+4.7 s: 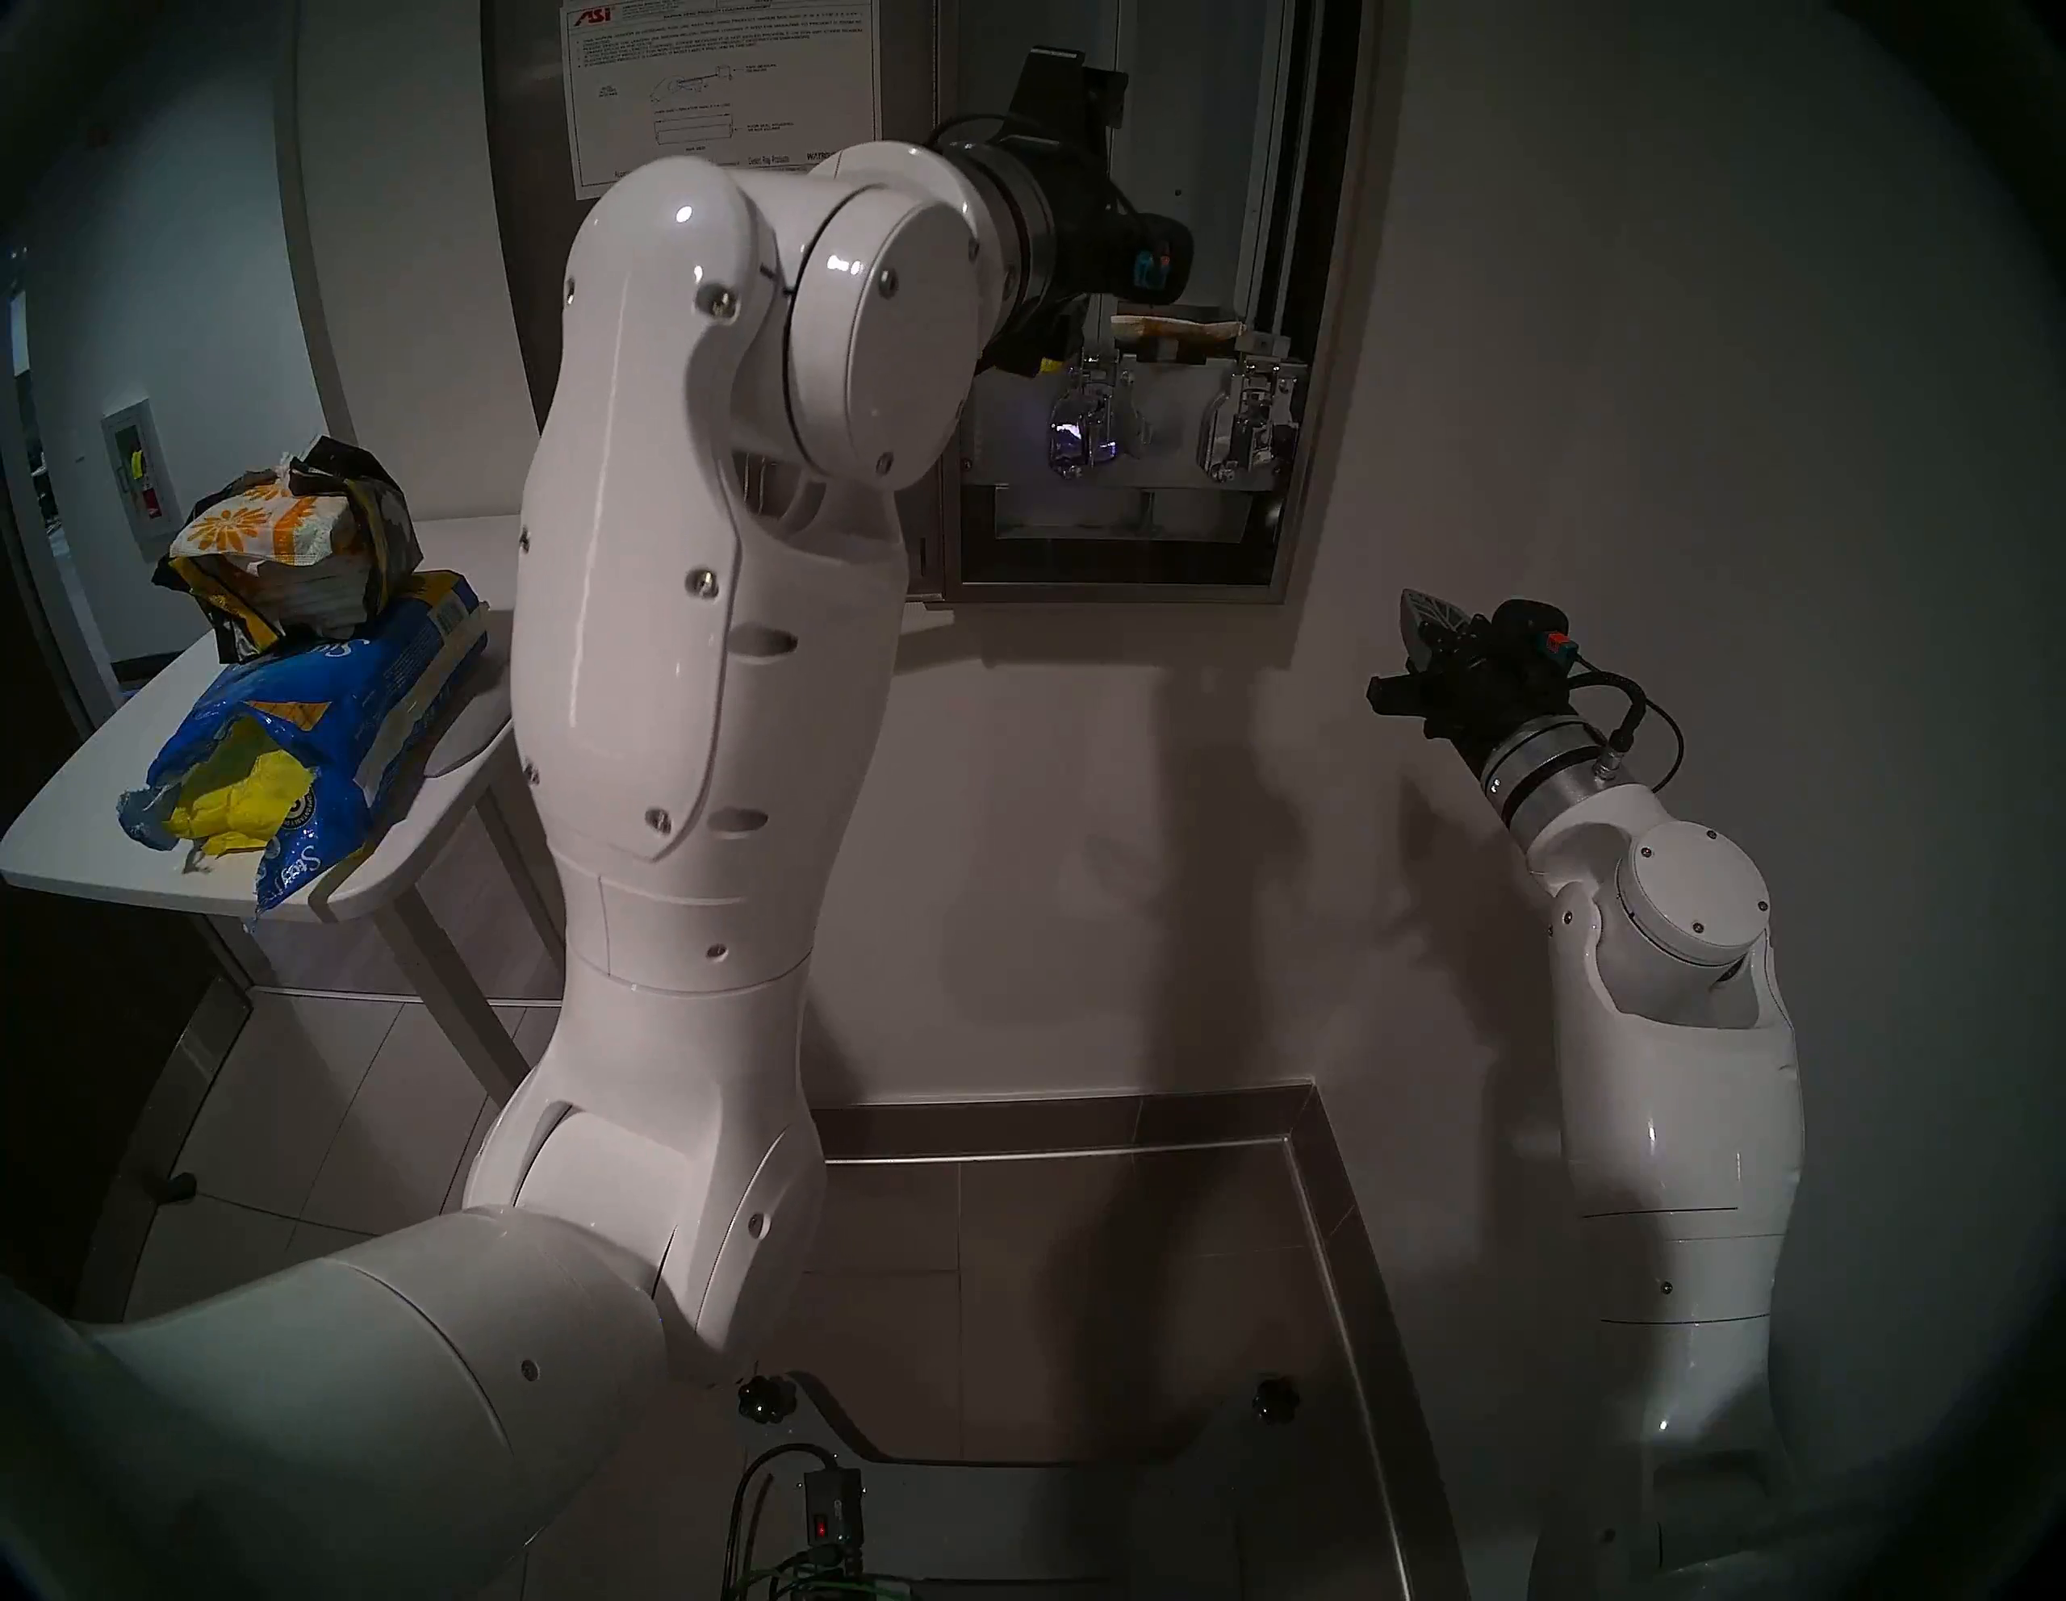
robot's left gripper: (1108, 111)/(1084, 267) (1069, 189)/(1041, 342) (1005, 320)/(970, 452) (900, 320)/(859, 440) (832, 271)/(781, 386) (832, 252)/(778, 370) (830, 236)/(773, 354) (770, 189)/(714, 316) (591, 225)/(617, 371) (437, 286)/(527, 402) (343, 332)/(439, 424)

